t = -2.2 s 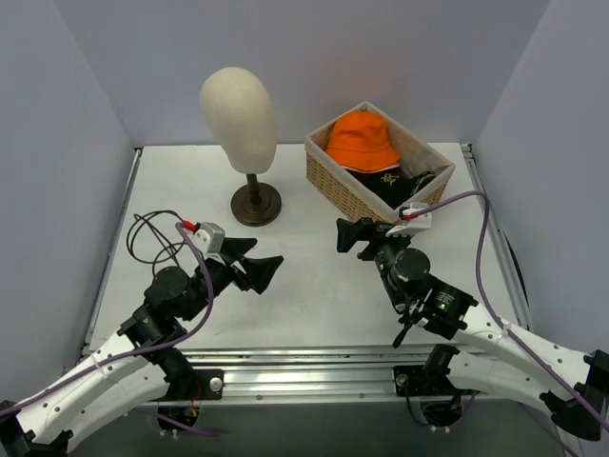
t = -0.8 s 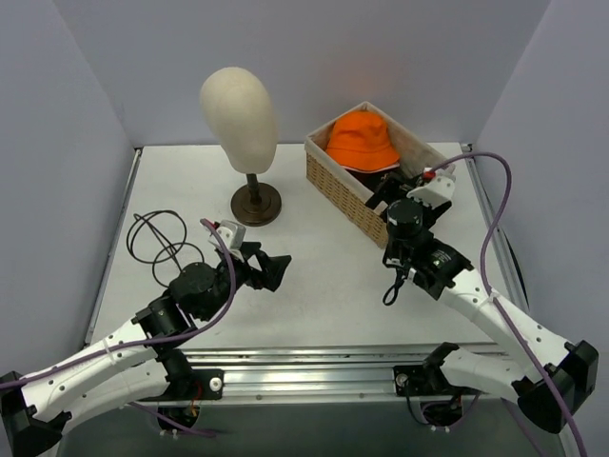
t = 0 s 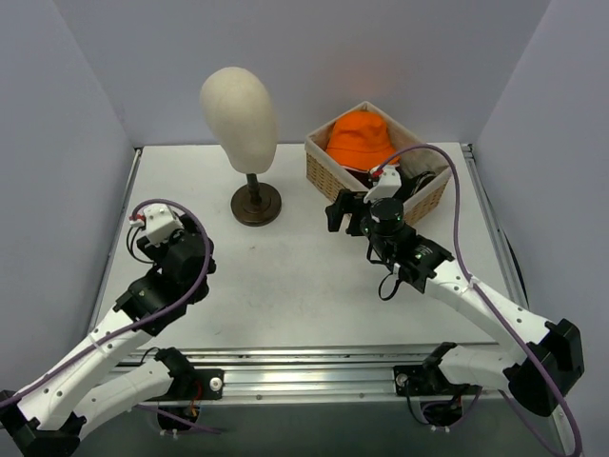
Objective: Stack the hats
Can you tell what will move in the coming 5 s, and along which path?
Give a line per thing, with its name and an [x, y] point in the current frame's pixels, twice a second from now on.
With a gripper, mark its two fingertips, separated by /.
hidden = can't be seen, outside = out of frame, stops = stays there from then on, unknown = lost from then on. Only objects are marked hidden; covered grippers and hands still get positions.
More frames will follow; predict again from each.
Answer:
black wire hat stand: [163, 247] [163, 247] [163, 247] [165, 246] [181, 241] [209, 247] [228, 259] [232, 263] stops
robot's left gripper: [166, 238]/[190, 226] [154, 246]/[177, 231] [157, 246]/[174, 234] [164, 238]/[180, 229] [187, 232]/[187, 232] [209, 246]/[209, 245] [227, 262]/[235, 262] [213, 259]/[247, 259] [201, 233]/[232, 232] [211, 238]/[242, 240] [207, 237]/[237, 239]
robot's right gripper: [328, 208]/[359, 207] [331, 205]/[362, 204] [331, 206]/[363, 205] [331, 206]/[363, 205] [330, 207]/[361, 206] [327, 210]/[359, 209] [327, 210]/[359, 209] [332, 207]/[365, 206] [353, 120]/[385, 126] [359, 128]/[382, 132] [360, 120]/[373, 122]

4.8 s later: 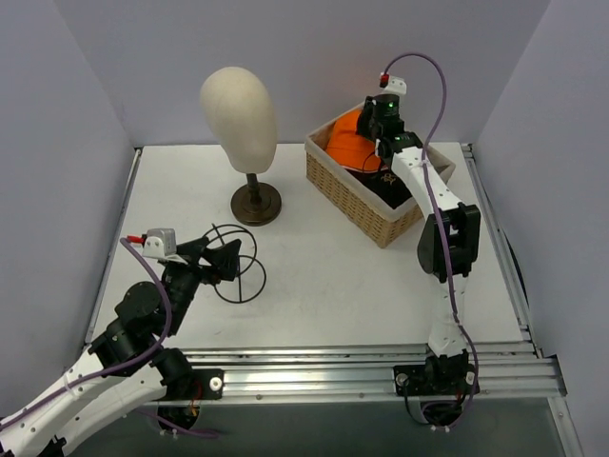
orange bucket hat: [362, 142] [362, 142] [364, 134] [377, 136] [375, 144] [373, 121] [372, 114] [382, 113] [381, 130] [385, 128] [381, 133]
pink bucket hat: [364, 147] [364, 147] [366, 141] [379, 149] [377, 153] [375, 134] [374, 127] [384, 125] [383, 140] [387, 137] [384, 141]
robot's left gripper: [208, 237]/[238, 239] [203, 238]/[233, 239] [209, 238]/[240, 240] [208, 238]/[239, 239] [217, 236]/[249, 239] [276, 204]/[308, 214] [287, 196]/[319, 208] [338, 172]/[361, 189] [368, 177]/[379, 190] [373, 168]/[386, 181] [377, 164]/[377, 164]
robot's right gripper: [362, 124]/[374, 126] [359, 124]/[371, 126] [370, 115]/[373, 116] [382, 109]/[386, 110] [377, 116]/[380, 116] [388, 91]/[391, 92] [385, 83]/[388, 85] [398, 80]/[400, 82] [396, 101]/[398, 103] stops

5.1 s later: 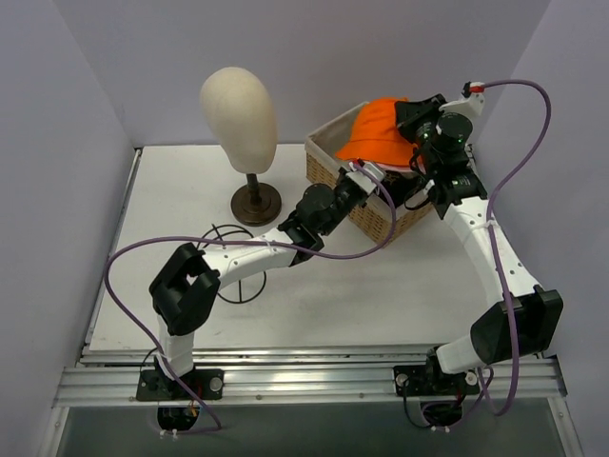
orange bucket hat: [381, 134] [397, 127] [396, 130] [405, 129] [396, 132] [393, 132] [391, 115] [380, 116] [375, 139] [374, 148] [373, 156]
pink bucket hat: [383, 142] [397, 137] [397, 140] [406, 143] [398, 146] [395, 149] [395, 148] [383, 162] [375, 171] [359, 187] [322, 215]
robot's left gripper: [376, 164]/[376, 164] [368, 171]/[368, 171] [368, 174]/[380, 189] [371, 171]/[382, 184] [374, 174]/[385, 188] [373, 169]/[383, 180] [374, 172]/[374, 172] [364, 176]/[364, 176] [359, 183]/[359, 183] [346, 182]/[346, 182] [294, 178]/[294, 178]
robot's right gripper: [399, 103]/[401, 105] [420, 91]/[422, 93] [414, 99]/[416, 100] [419, 95]/[421, 97] [416, 98]/[417, 100] [409, 103]/[411, 104] [405, 82]/[407, 84] [398, 82]/[400, 83] [387, 113]/[389, 115] [393, 102]/[407, 110] [384, 138]/[393, 138]

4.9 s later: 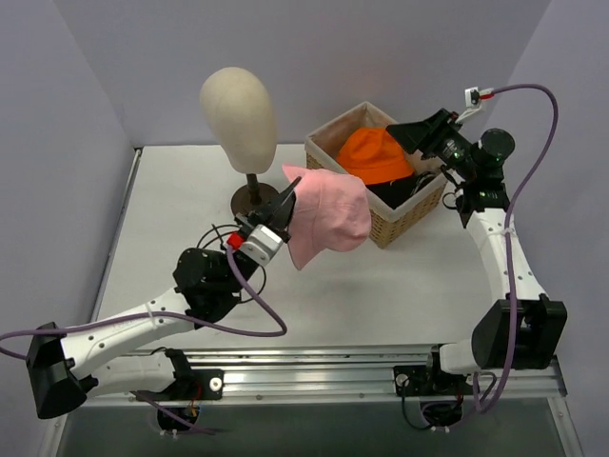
pink bucket hat: [326, 213] [304, 224] [290, 224] [275, 220] [236, 234] [230, 231] [230, 205] [222, 230] [215, 250] [217, 265] [218, 264]
robot's left gripper: [302, 178]/[302, 178] [269, 189]/[269, 189] [267, 191]/[267, 191] [237, 200]/[237, 200] [146, 201]/[189, 199] [142, 199]/[185, 193] [145, 167]/[190, 159] [143, 157]/[182, 146] [127, 184]/[152, 164] [146, 205]/[169, 186] [158, 228]/[180, 211]
robot's right gripper: [388, 127]/[398, 128] [338, 201]/[345, 181] [313, 221]/[321, 206] [287, 191]/[289, 189] [237, 209]/[240, 206] [229, 189]/[232, 186] [227, 180]/[230, 177] [218, 198]/[220, 195] [210, 230]/[213, 225] [204, 238]/[212, 224] [228, 247]/[239, 232]

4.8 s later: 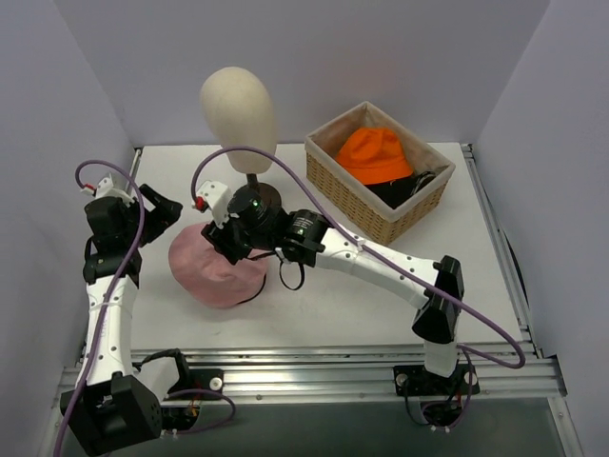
robot's left gripper: [157, 221]/[179, 205] [153, 244]/[172, 226] [170, 254]/[183, 238] [178, 240]/[178, 240] [176, 243]/[176, 243] [179, 244]/[179, 244] [181, 246]/[182, 244] [158, 248]/[174, 226] [153, 190]/[179, 178] [182, 203]/[208, 204] [189, 209]/[214, 215]
robot's right gripper: [217, 249]/[226, 234] [248, 234]/[261, 219] [266, 248]/[279, 233] [268, 249]/[281, 235] [269, 246]/[282, 232] [265, 246]/[278, 233] [263, 248]/[276, 234] [266, 243]/[280, 230] [347, 145]/[367, 145] [374, 134]/[390, 135] [375, 137]/[390, 138]

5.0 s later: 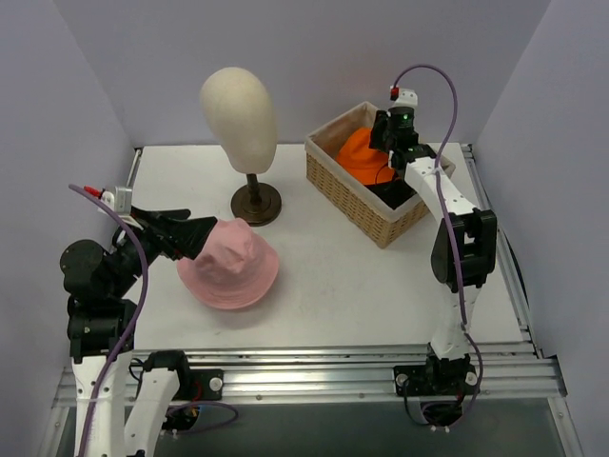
orange bucket hat: [373, 156] [373, 156] [373, 156] [372, 155] [376, 131] [364, 136] [331, 175] [254, 215] [232, 223] [213, 231] [212, 236]
robot's left gripper: [190, 209]/[214, 216] [192, 214]/[216, 220] [192, 213]/[216, 220] [192, 213]/[216, 219] [192, 210]/[216, 214] [189, 196]/[211, 193] [190, 201]/[192, 187] [138, 193]/[158, 178] [121, 201]/[146, 183] [125, 207]/[149, 189] [121, 207]/[145, 188]
robot's right gripper: [375, 137]/[389, 139] [374, 140]/[387, 141] [373, 140]/[384, 141] [377, 137]/[380, 137] [386, 109]/[390, 109] [372, 108]/[376, 108] [334, 140]/[337, 138] [251, 181]/[253, 178] [217, 191]/[219, 189] [205, 193]/[208, 190] [180, 175]/[183, 173]

